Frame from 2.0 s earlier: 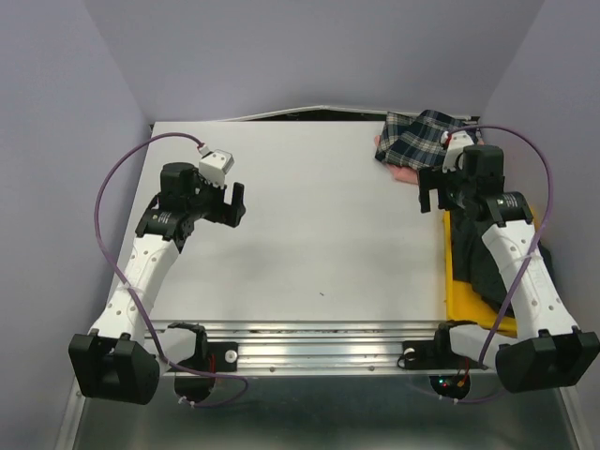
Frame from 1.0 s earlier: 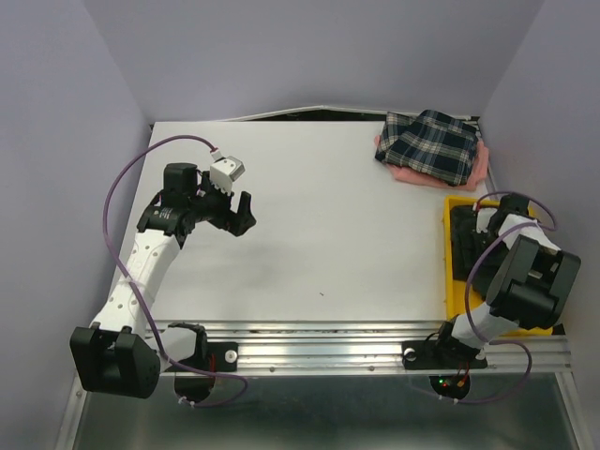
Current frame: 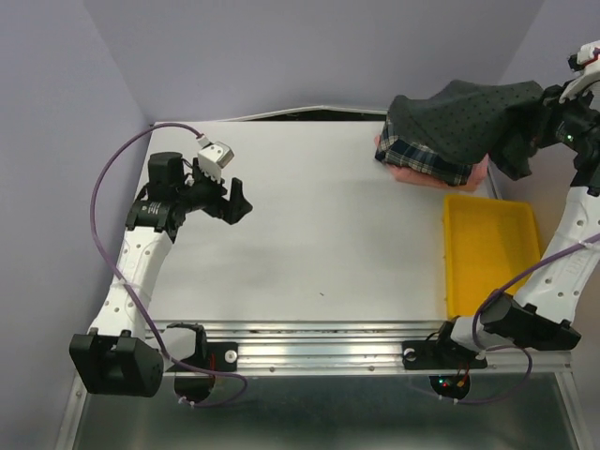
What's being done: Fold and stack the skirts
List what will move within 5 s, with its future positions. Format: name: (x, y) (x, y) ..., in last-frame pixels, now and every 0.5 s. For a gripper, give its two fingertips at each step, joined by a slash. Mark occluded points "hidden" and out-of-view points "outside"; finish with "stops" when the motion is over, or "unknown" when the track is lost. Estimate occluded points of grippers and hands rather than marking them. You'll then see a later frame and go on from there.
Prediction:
dark grey dotted skirt: (466, 124) (415, 164) (365, 204) (324, 236) (324, 236) (320, 233) (305, 238) (306, 247) stops
robot's left gripper: (228, 191)/(251, 206) (222, 188)/(245, 203) (235, 212)/(252, 233) (282, 225)/(292, 252) (310, 225)/(312, 249) (296, 225)/(296, 225) (258, 227)/(258, 227) (253, 215)/(260, 230) (274, 252)/(270, 276) (278, 258)/(269, 276) (283, 245)/(282, 251)
robot's right gripper: (513, 113)/(515, 112) (367, 198)/(368, 198) (316, 217)/(330, 216) (353, 241)/(369, 227) (359, 254)/(368, 247) (369, 235)/(369, 235) (386, 236)/(386, 236) (379, 245)/(379, 245) (375, 246)/(375, 246) stops

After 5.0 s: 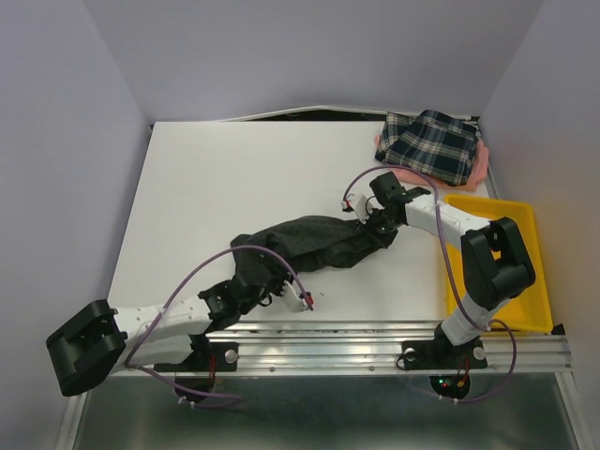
dark grey dotted skirt: (303, 246) (306, 245) (319, 240) (320, 240) (320, 239) (307, 233) (303, 232) (302, 231) (302, 231) (302, 230) (290, 199)
robot's left gripper: (283, 245)/(281, 251) (282, 202)/(282, 202) (268, 211)/(274, 227) (303, 254)/(295, 273) (285, 248)/(282, 255) (276, 189)/(276, 189) (253, 205)/(253, 205) (250, 203)/(250, 203) (250, 200)/(250, 200) (249, 201)/(249, 201) (216, 165)/(216, 165)
robot's right gripper: (375, 247)/(375, 247) (380, 236)/(380, 236) (380, 203)/(380, 203) (377, 221)/(377, 221) (375, 220)/(375, 220) (374, 218)/(374, 218) (367, 221)/(374, 205) (361, 180)/(380, 170) (348, 222)/(363, 219) (345, 215)/(350, 213) (368, 165)/(368, 165)

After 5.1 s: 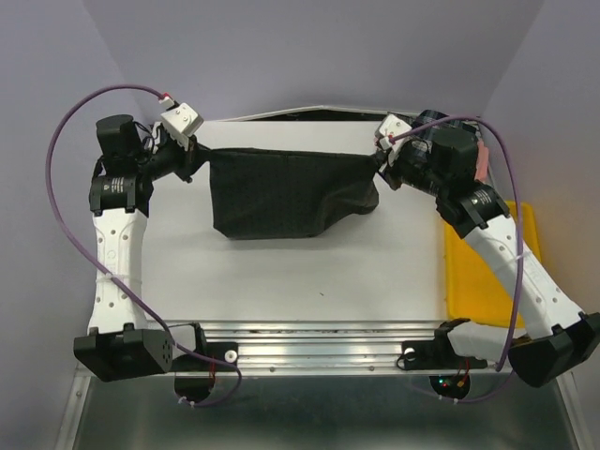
dark grey dotted skirt: (287, 190) (277, 164) (272, 141) (279, 175) (283, 160) (282, 237) (282, 231) (279, 223) (281, 224) (282, 230) (276, 238)
robot's left gripper: (211, 151)/(211, 151) (196, 115)/(196, 115) (244, 128)/(244, 128) (189, 108)/(189, 108) (190, 147)/(190, 147) (190, 172)/(190, 172) (230, 177)/(230, 177) (204, 146)/(220, 149) (232, 202)/(235, 203) (230, 193)/(232, 193) (225, 162)/(234, 166)
robot's right gripper: (371, 156)/(371, 156) (355, 106)/(356, 105) (332, 130)/(332, 129) (363, 104)/(363, 103) (364, 128)/(364, 128) (369, 153)/(369, 153) (343, 167)/(352, 157) (359, 163)/(374, 149) (357, 207)/(363, 203) (355, 251)/(355, 251) (340, 182)/(343, 179)

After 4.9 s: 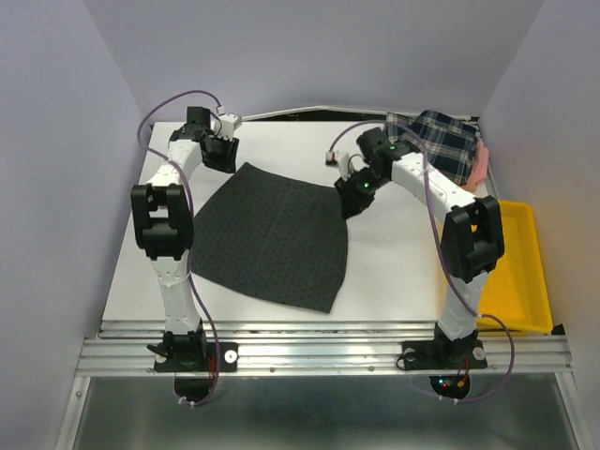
dark grey dotted skirt: (276, 238) (273, 232) (270, 223) (269, 220) (271, 221) (287, 227) (294, 218) stops
robot's left gripper: (228, 168)/(236, 171) (224, 211)/(233, 213) (225, 183)/(231, 184) (225, 166)/(236, 171) (228, 206)/(241, 213) (251, 214)/(259, 220) (256, 185)/(267, 197) (227, 241)/(229, 261) (233, 266)/(233, 283) (235, 263)/(235, 263) (234, 281)/(230, 294)
robot's right gripper: (343, 217)/(346, 214) (336, 207)/(337, 206) (359, 242)/(363, 239) (348, 227)/(356, 218) (339, 216)/(346, 209) (364, 254)/(366, 252) (364, 241)/(371, 234) (347, 245)/(356, 231) (343, 250)/(351, 239) (343, 248)/(351, 237) (345, 246)/(354, 235)

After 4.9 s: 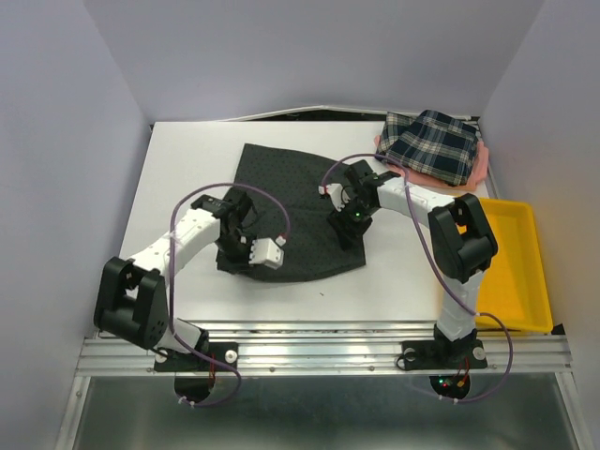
dark grey dotted skirt: (293, 216) (301, 226) (308, 234) (303, 245) (299, 251) (299, 251) (299, 251) (301, 251) (299, 245) (294, 226) (296, 233)
robot's left gripper: (237, 268)/(236, 274) (239, 251)/(238, 266) (259, 206)/(264, 215) (264, 232)/(266, 239) (259, 196)/(263, 206) (237, 172)/(244, 179) (238, 169)/(246, 176) (238, 177)/(243, 183) (238, 176)/(238, 176) (231, 152)/(231, 152) (230, 176)/(230, 176)
robot's right gripper: (344, 247)/(353, 235) (347, 247)/(355, 235) (361, 266)/(365, 254) (359, 184)/(373, 170) (350, 180)/(360, 169) (350, 191)/(356, 182) (351, 190)/(355, 183) (353, 185)/(353, 185) (353, 180)/(353, 180) (349, 161)/(350, 160) (362, 171)/(362, 171)

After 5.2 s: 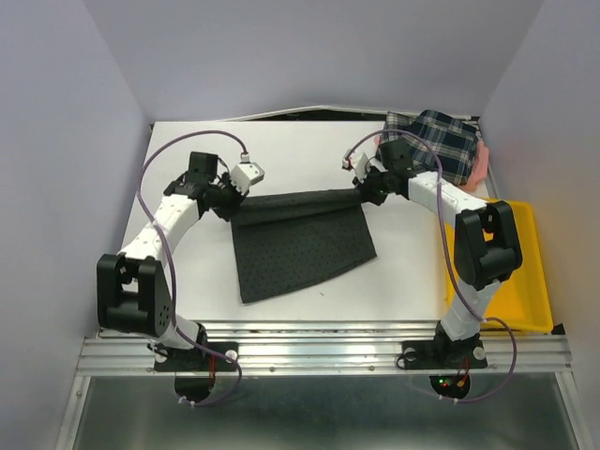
dark grey dotted skirt: (299, 242) (304, 245) (304, 243) (302, 247) (302, 247) (299, 244) (291, 233) stops
robot's left gripper: (237, 208)/(237, 208) (246, 238)/(246, 238) (241, 216)/(241, 216) (237, 252)/(246, 280) (247, 240)/(254, 252) (260, 248)/(260, 249) (258, 204)/(270, 216) (322, 200)/(328, 206) (326, 205)/(336, 215) (331, 212)/(336, 218) (334, 218)/(334, 218)
robot's right gripper: (366, 196)/(366, 196) (369, 215)/(369, 214) (371, 200)/(371, 200) (382, 252)/(389, 225) (368, 227)/(378, 214) (358, 231)/(366, 227) (341, 196)/(356, 193) (349, 222)/(360, 227) (347, 218)/(353, 223) stops

